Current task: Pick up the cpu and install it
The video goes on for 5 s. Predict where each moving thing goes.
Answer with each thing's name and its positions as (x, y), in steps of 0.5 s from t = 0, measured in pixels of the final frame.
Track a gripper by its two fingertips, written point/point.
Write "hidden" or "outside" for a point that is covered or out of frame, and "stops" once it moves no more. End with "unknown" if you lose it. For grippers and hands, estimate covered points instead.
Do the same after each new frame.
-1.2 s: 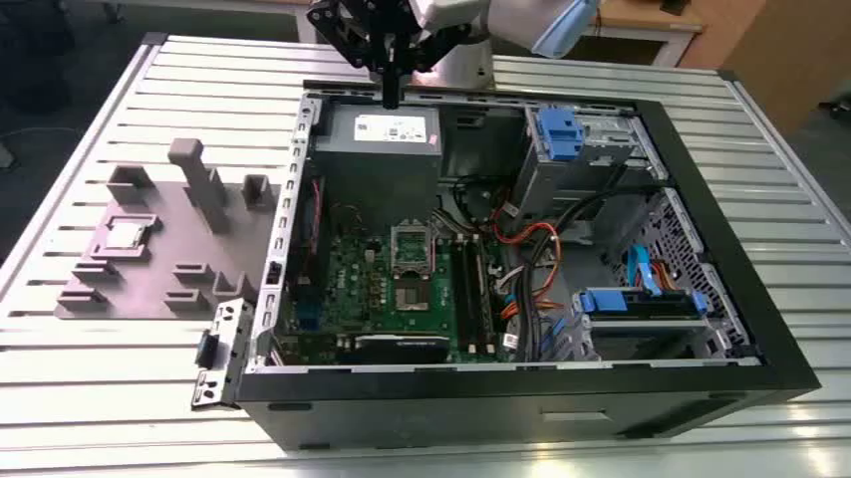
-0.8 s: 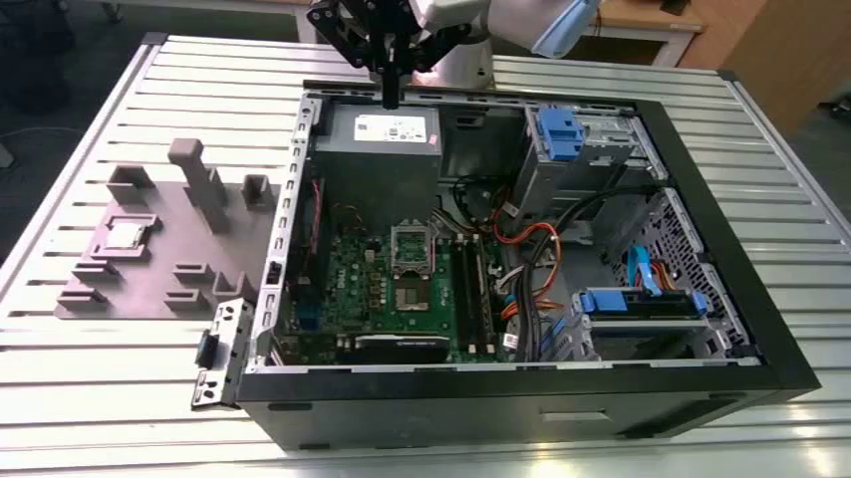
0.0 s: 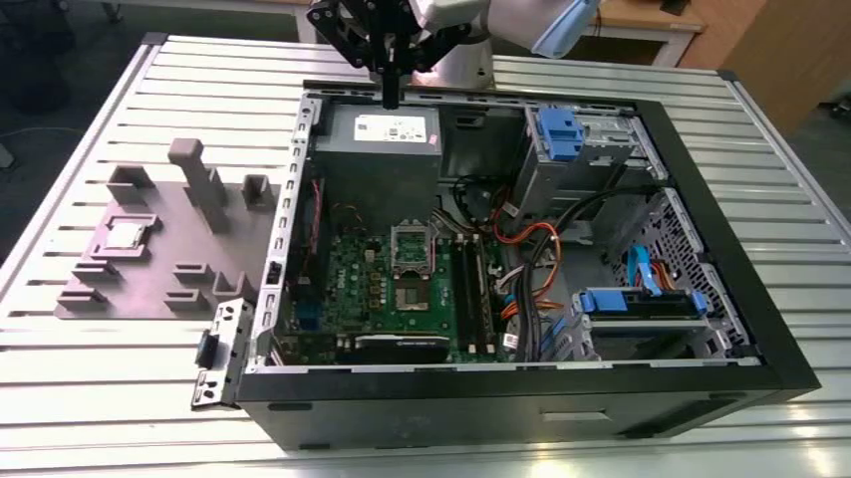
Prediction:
gripper: (394, 107)/(393, 107) (390, 107)/(389, 107) (388, 107)/(387, 107) (386, 107)/(386, 107) (382, 107)/(382, 107) (374, 107)/(374, 107) (373, 107)/(372, 107) (372, 107)/(371, 107) stops

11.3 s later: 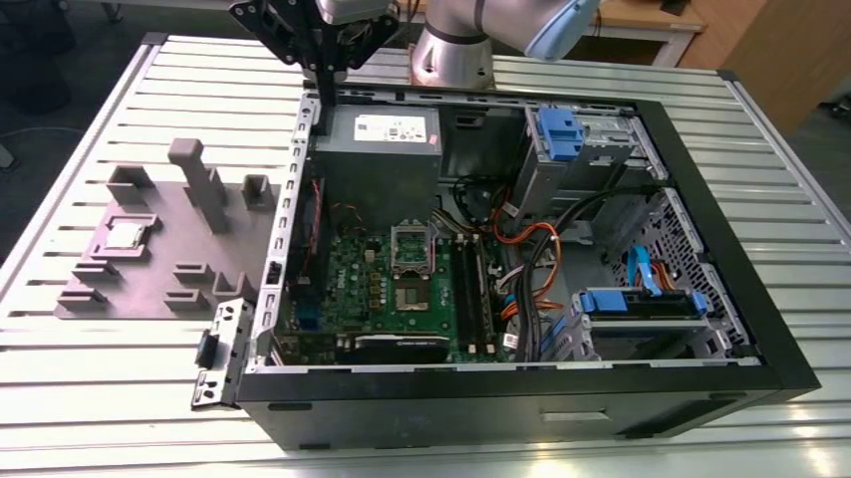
gripper: (337, 106)/(336, 106) (331, 106)/(331, 106) (328, 106)/(328, 106) (327, 106)/(326, 106) (326, 106)/(325, 106) (323, 106)/(322, 106) (321, 106)/(320, 106) stops

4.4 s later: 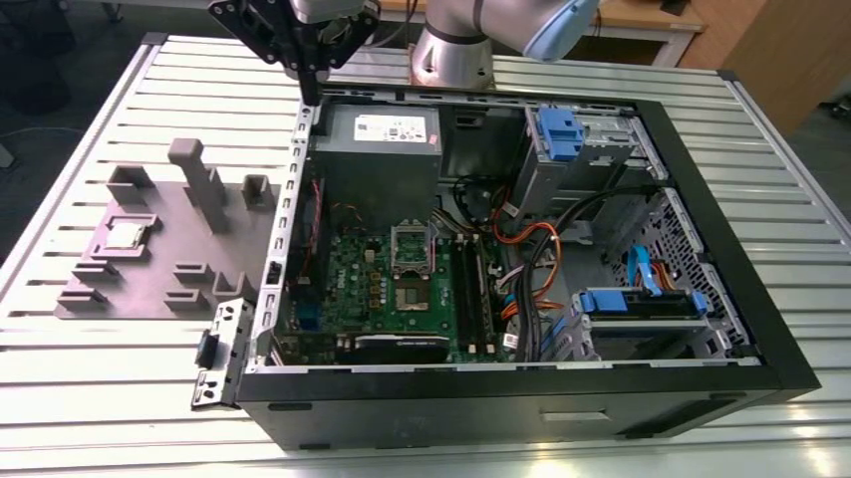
gripper: (317, 106)/(316, 106) (316, 106)/(315, 106) (314, 106)/(313, 106) (313, 106)/(312, 106) (311, 106)/(311, 105) (309, 105)/(308, 105) (306, 105)/(306, 105) (304, 105)/(303, 105) (301, 105)/(300, 105) (296, 105)/(296, 105) (292, 105)/(291, 105)

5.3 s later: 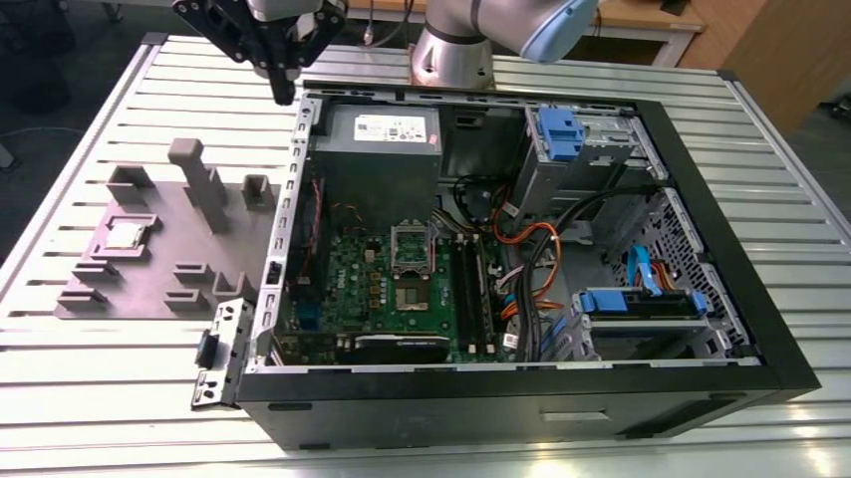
gripper: (290, 105)/(289, 105) (286, 105)/(285, 105) (283, 105)/(282, 105) (282, 105)/(281, 105) (280, 105)/(280, 105) (279, 105)/(278, 105) (278, 105)/(278, 105) (277, 105)/(276, 105) stops

